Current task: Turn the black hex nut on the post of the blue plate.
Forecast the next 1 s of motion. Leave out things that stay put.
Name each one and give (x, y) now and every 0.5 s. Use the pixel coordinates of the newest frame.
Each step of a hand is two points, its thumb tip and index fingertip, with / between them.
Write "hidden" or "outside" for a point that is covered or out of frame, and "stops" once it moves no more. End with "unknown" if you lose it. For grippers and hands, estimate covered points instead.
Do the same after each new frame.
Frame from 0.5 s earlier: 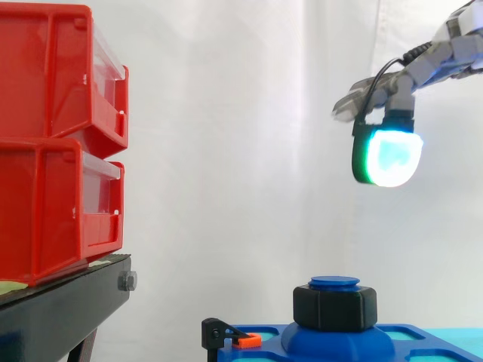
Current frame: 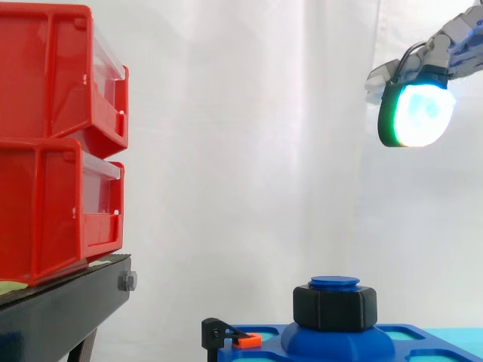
five-fingered robot hand: (481, 128)/(411, 146) (481, 132)/(421, 135) (481, 147)/(435, 152)

